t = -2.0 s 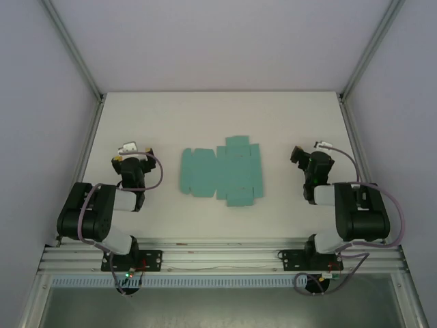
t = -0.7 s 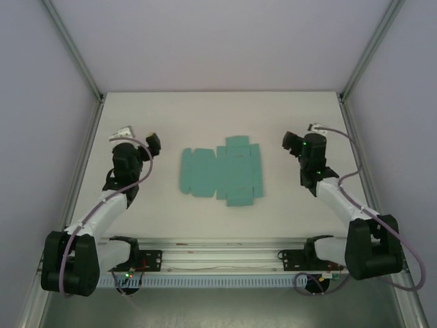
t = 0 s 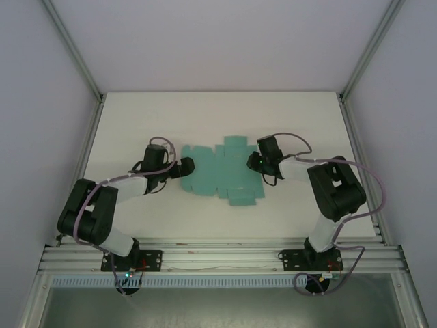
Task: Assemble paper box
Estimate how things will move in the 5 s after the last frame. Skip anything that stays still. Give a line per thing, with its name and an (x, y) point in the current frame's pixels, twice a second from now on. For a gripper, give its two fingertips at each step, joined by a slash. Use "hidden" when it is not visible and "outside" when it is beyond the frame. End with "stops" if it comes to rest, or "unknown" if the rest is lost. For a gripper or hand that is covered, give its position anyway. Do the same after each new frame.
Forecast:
green paper box: (224, 171) (224, 169) (221, 144) (217, 139) (216, 150) (219, 172) (218, 175) (217, 177) (214, 175) (211, 172) (212, 171)
robot's left gripper: (174, 165)/(193, 162) (194, 158)/(195, 158) (187, 136)/(188, 136) (180, 134)/(181, 134) (154, 148)/(174, 143) (176, 152)/(193, 148) (196, 127)/(213, 124) (204, 139)/(219, 137) (213, 140)/(221, 138) (217, 140)/(222, 136) (179, 135)/(198, 129)
robot's right gripper: (246, 162)/(250, 162) (244, 161)/(251, 161) (256, 141)/(268, 140) (254, 152)/(255, 152) (252, 158)/(252, 158) (245, 157)/(245, 157) (237, 155)/(237, 155) (237, 153)/(237, 153) (236, 153)/(236, 153) (234, 151)/(234, 151) (237, 149)/(237, 149)

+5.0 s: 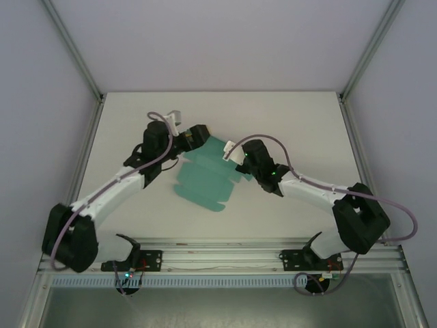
green paper box: (212, 171) (213, 172) (213, 172) (210, 171) (209, 169) (214, 169) (221, 171) (223, 170) (223, 171) (223, 173) (220, 174)
robot's left gripper: (192, 134)/(209, 129) (156, 163)/(177, 156) (176, 160)/(192, 158) (188, 155)/(197, 156) (190, 155)/(192, 155) (162, 153)/(183, 152) (151, 148)/(172, 141) (176, 149)/(192, 147) (191, 154)/(205, 158) (197, 154)/(209, 159) (204, 155)/(205, 155)

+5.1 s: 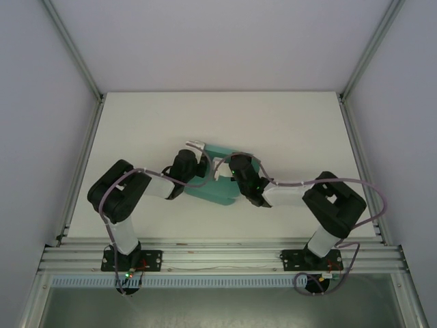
green paper box: (220, 174) (221, 174) (222, 176) (222, 179) (221, 178) (219, 178) (218, 175) (216, 171) (214, 166) (214, 163) (214, 161)
robot's left gripper: (204, 153)/(205, 154) (204, 152)/(205, 153) (208, 155)/(209, 155) (212, 157)/(214, 157) (208, 159)/(214, 161) (203, 155)/(208, 156) (207, 150)/(207, 150) (204, 147)/(205, 148) (202, 143)/(202, 143) (204, 141)/(204, 141) (203, 138)/(203, 138)
robot's right gripper: (230, 154)/(230, 154) (230, 155)/(230, 155) (233, 168)/(239, 144) (225, 147)/(240, 127) (220, 153)/(234, 134) (219, 154)/(233, 135) (222, 150)/(239, 135) (240, 154)/(259, 138) (240, 158)/(249, 149) (238, 154)/(239, 153) (237, 151)/(237, 151)

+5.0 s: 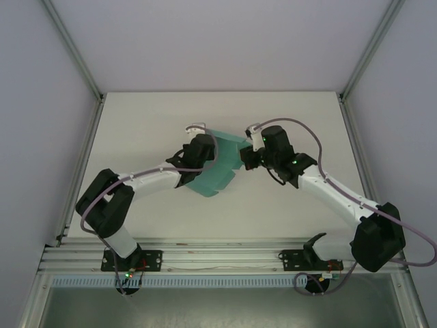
robot's left gripper: (203, 138)/(203, 138) (187, 142)/(187, 142) (188, 143)/(189, 143) (193, 142)/(193, 142) (198, 141)/(199, 141) (199, 136)/(200, 136) (195, 138)/(196, 138) (195, 136)/(195, 136) (191, 137)/(192, 137) stops
robot's right gripper: (237, 151)/(237, 151) (239, 151)/(261, 137) (232, 149)/(248, 136) (234, 159)/(237, 154) (229, 164)/(230, 163) (233, 161)/(239, 150) (236, 146)/(253, 128) (225, 145)/(244, 130) (235, 144)/(259, 132) (260, 151)/(286, 142) (244, 160)/(264, 148)

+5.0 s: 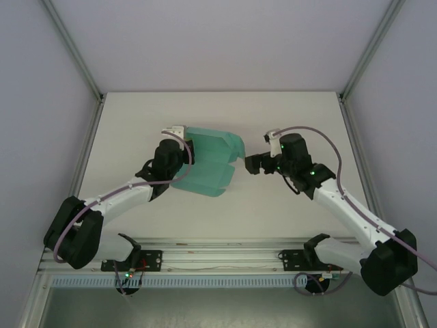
green paper box: (206, 159) (207, 157) (208, 158) (207, 158) (206, 157) (206, 160) (211, 156) (216, 153) stops
robot's left gripper: (189, 138)/(190, 138) (190, 137)/(190, 137) (192, 139)/(193, 139) (191, 139)/(191, 139) (189, 137)/(189, 137) (192, 140)/(192, 140) (189, 140)/(190, 140) (190, 140)/(190, 140) (195, 138)/(196, 138) stops
robot's right gripper: (245, 161)/(265, 148) (239, 160)/(259, 147) (226, 149)/(248, 138) (229, 146)/(252, 136) (257, 143)/(276, 135) (231, 149)/(238, 142) (217, 147)/(224, 140) (220, 141)/(225, 138) (231, 131)/(232, 131) (236, 130)/(237, 130) (230, 132)/(240, 129)

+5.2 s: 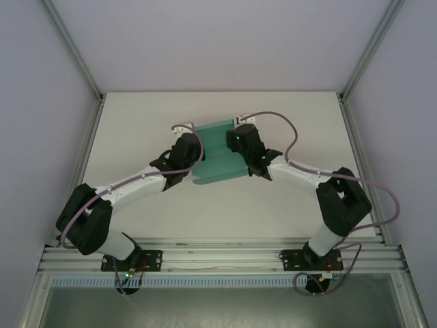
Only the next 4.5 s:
green paper box: (218, 152) (215, 152) (211, 171) (212, 182) (217, 181) (218, 179) (219, 177) (219, 175) (213, 170) (204, 162)
robot's left gripper: (195, 139)/(196, 139) (193, 135)/(193, 135) (209, 157)/(210, 158) (220, 165)/(220, 165) (222, 150)/(225, 165) (217, 121)/(228, 145) (188, 117)/(210, 135) (144, 152)/(169, 150) stops
robot's right gripper: (227, 134)/(240, 129) (227, 140)/(250, 131) (258, 155)/(283, 152) (263, 161)/(288, 159) (266, 162)/(291, 160) (261, 163)/(286, 160) (228, 156)/(240, 139) (215, 165)/(214, 152) (215, 166)/(215, 162) (212, 163)/(212, 162)

